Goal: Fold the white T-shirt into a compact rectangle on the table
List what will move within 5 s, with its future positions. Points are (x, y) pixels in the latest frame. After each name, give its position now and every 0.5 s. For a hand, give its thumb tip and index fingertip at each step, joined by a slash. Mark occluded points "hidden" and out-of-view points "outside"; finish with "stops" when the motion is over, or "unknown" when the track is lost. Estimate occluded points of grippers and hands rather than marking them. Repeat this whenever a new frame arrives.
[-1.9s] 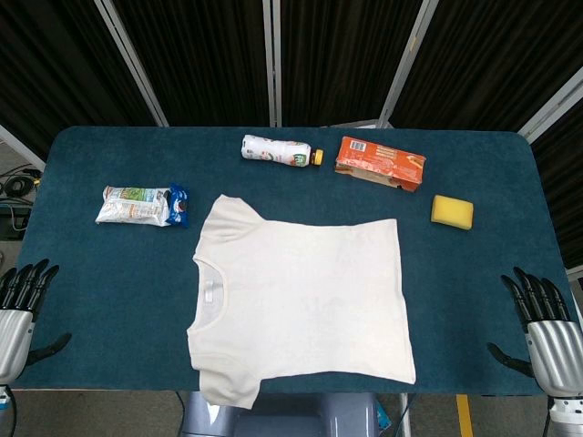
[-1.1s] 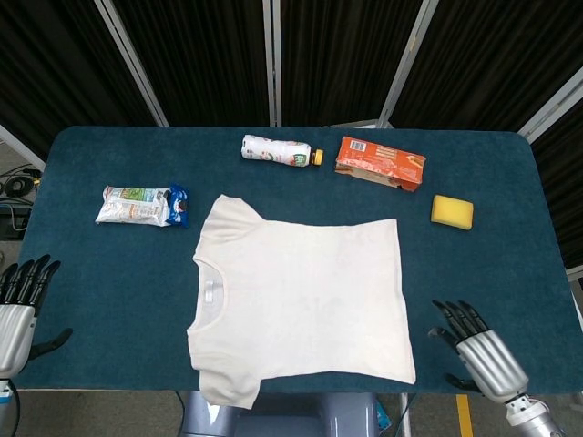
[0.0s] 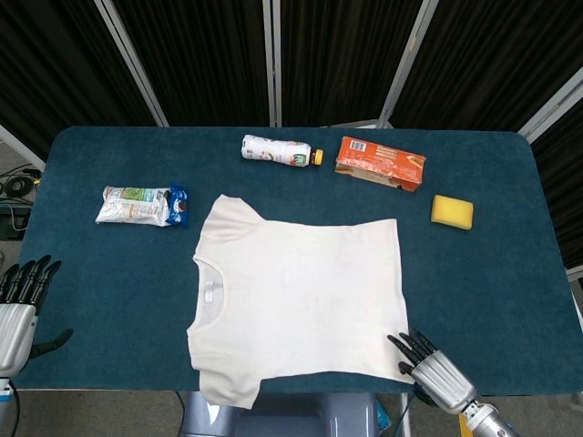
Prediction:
left robot hand: (72, 330)/(60, 262) (71, 330)/(59, 261) (70, 330)/(58, 261) (71, 330)/(59, 262) (72, 330)/(61, 263) (102, 339)/(106, 286) (165, 369)/(179, 343) (195, 385)/(209, 372) (203, 382)/(216, 371) (207, 380)/(218, 370) (210, 379)/(221, 369)
right robot hand: (414, 387)/(402, 371) (412, 384)/(402, 371) (412, 380)/(402, 366) (409, 378)/(400, 365) (407, 378)/(400, 368) stops

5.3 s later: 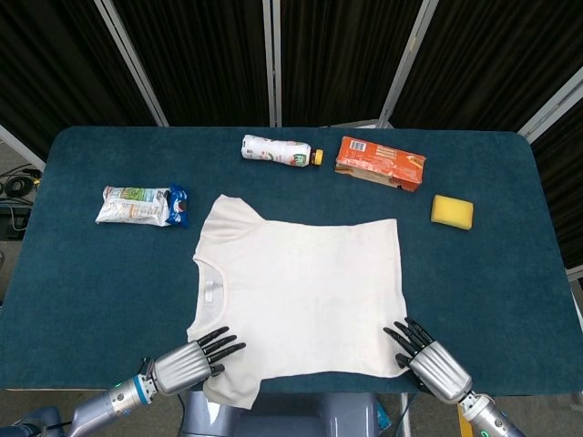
white T-shirt: (297, 300) (297, 300) (296, 301) (293, 305) (290, 316) (287, 326) (286, 326) (287, 301) (286, 290) (285, 286) (286, 285)
left robot hand: (212, 378)/(223, 369) (210, 376)/(218, 370) (202, 381)/(206, 378) (192, 393)/(196, 391) (181, 411)/(186, 410) (174, 426)/(178, 425) (178, 398)/(182, 396) (188, 320)/(193, 318) (181, 281)/(186, 277) (184, 261)/(188, 258) (192, 251)/(196, 247)
right robot hand: (407, 373)/(401, 366) (405, 375)/(398, 369) (401, 381)/(395, 375) (402, 390)/(397, 384) (406, 401)/(399, 395) (406, 411)/(399, 406) (403, 397)/(397, 392) (402, 336)/(396, 330) (395, 302)/(391, 297) (391, 281)/(388, 274) (391, 271)/(388, 264)

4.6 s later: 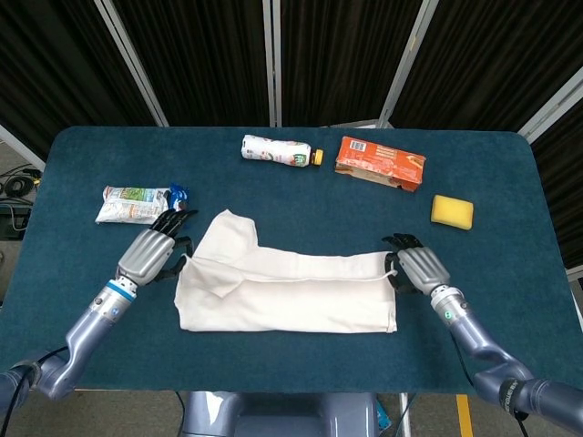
left robot hand: (185, 259)/(189, 255) (194, 249)/(198, 245) (201, 240)/(205, 237) (201, 235)/(206, 231) (198, 233)/(202, 229) (196, 251)/(207, 196) (195, 239)/(208, 182) (215, 233)/(227, 195) (237, 231)/(247, 209) (246, 232)/(251, 218) (244, 231)/(246, 222)
right robot hand: (391, 277)/(388, 270) (391, 269)/(388, 262) (391, 264)/(387, 250) (398, 272)/(388, 229) (416, 282)/(404, 237) (420, 291)/(408, 240) (437, 312)/(434, 251) (451, 313)/(453, 251) (462, 311)/(468, 249) stops

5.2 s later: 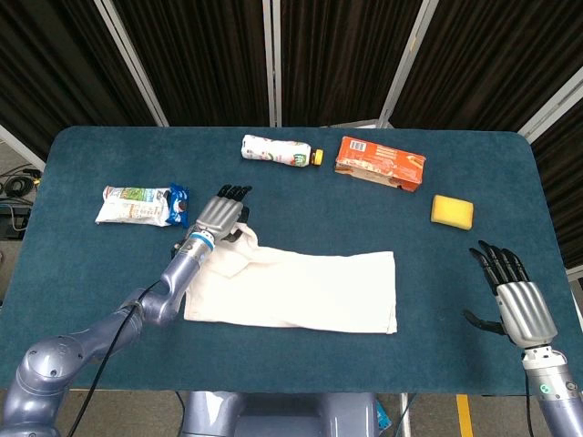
left robot hand: (241, 231)/(244, 222) (229, 244)/(231, 235) (214, 263)/(218, 254) (219, 273)/(227, 253) (217, 282)/(235, 237) (205, 289)/(225, 242) (210, 308)/(231, 262) (210, 308)/(232, 262) (215, 313)/(240, 268) (220, 324)/(247, 280) (209, 295)/(230, 247)
right robot hand: (463, 311)/(469, 249) (458, 315)/(461, 253) (455, 317)/(457, 255) (455, 317)/(457, 255) (455, 318)/(457, 256) (452, 319)/(454, 257) stops

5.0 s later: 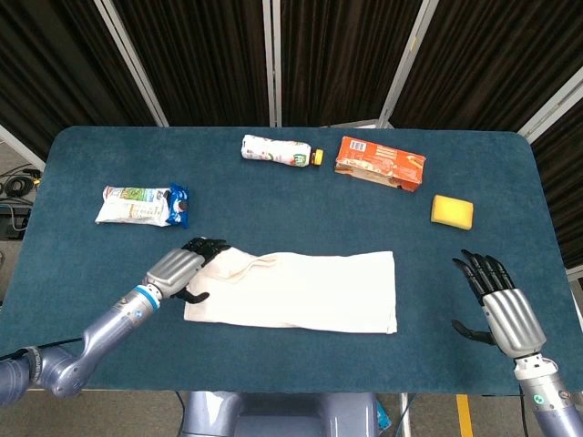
white T-shirt: (289, 289) (289, 289) (289, 289) (289, 289) (289, 289) (289, 289) (289, 289) (289, 289) (290, 289) (305, 290) (344, 294)
left robot hand: (209, 295)/(230, 247) (153, 284)/(158, 223) (118, 293)/(115, 226) (117, 297)/(116, 231) (120, 299)/(119, 233) (121, 300)/(122, 235) (122, 300)/(123, 235) (123, 301)/(124, 236) (122, 302)/(123, 237) stops
right robot hand: (452, 321)/(453, 259) (441, 329)/(429, 273) (429, 333)/(401, 287) (415, 318)/(382, 280) (406, 303)/(375, 270) (390, 299)/(358, 271) (380, 294)/(351, 271) (376, 292)/(360, 281) (382, 293)/(372, 286) (401, 295)/(395, 290) (443, 297)/(437, 292)

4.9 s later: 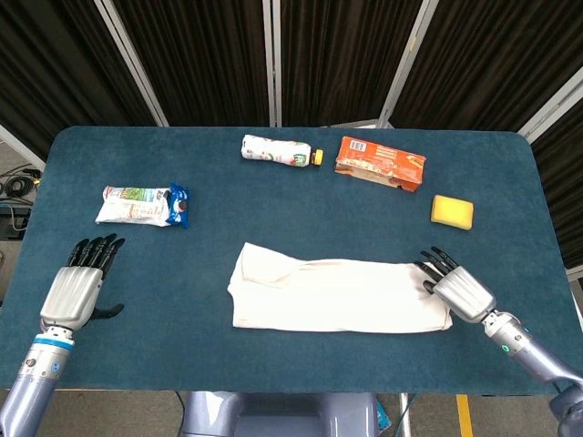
white T-shirt: (338, 293) (370, 296) (358, 296) (335, 295) (321, 293) (315, 293) (312, 293) (308, 293) stops
left robot hand: (123, 306)/(125, 239) (126, 308)/(128, 240) (123, 306)/(123, 239) (118, 302)/(116, 235) (115, 299)/(112, 231) (114, 298)/(110, 230) (115, 298)/(112, 232) (115, 300)/(113, 233) (116, 302)/(115, 234) (116, 300)/(114, 234) (111, 304)/(107, 238)
right robot hand: (436, 297)/(431, 292) (468, 298)/(463, 293) (433, 297)/(425, 290) (367, 288)/(360, 282) (317, 279)/(310, 273) (291, 281)/(283, 274) (274, 288)/(265, 281) (269, 287)/(242, 269) (280, 279)/(243, 251) (336, 275)/(303, 234) (417, 291)/(401, 235)

